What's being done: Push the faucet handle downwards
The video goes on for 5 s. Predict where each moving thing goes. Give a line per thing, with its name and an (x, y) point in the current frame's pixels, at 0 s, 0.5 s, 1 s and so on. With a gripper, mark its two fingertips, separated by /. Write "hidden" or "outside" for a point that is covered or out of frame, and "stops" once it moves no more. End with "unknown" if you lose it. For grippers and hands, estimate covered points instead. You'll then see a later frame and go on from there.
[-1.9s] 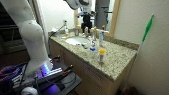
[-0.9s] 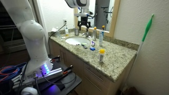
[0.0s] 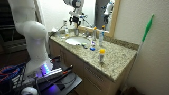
gripper: (77, 28)/(71, 26) (79, 28)/(74, 26) (82, 28)/(78, 26) (85, 30)/(81, 28) (87, 30)/(83, 28) (86, 30)/(84, 29) (84, 30)/(84, 30) (84, 35)/(83, 34) (85, 26)/(82, 24) (87, 27)/(83, 25) (88, 30)/(85, 28)

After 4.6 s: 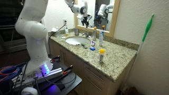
gripper: (87, 28)/(83, 26) (88, 31)/(85, 29) (86, 29)/(85, 28) (87, 30)/(85, 29) (85, 31)/(84, 30) (85, 31)/(84, 30) (84, 35)/(83, 35) (84, 32)/(82, 31) (86, 28)/(82, 26) (87, 31)/(84, 29) (85, 31)/(83, 30)

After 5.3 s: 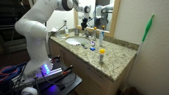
gripper: (83, 30)/(82, 30) (85, 30)/(83, 29) (86, 30)/(83, 28) (86, 30)/(83, 28) (87, 30)/(84, 28) (87, 29)/(84, 28) (87, 29)/(84, 28) (87, 29)/(84, 28) (87, 31)/(84, 30) (87, 32)/(84, 31) (85, 32)/(84, 31)

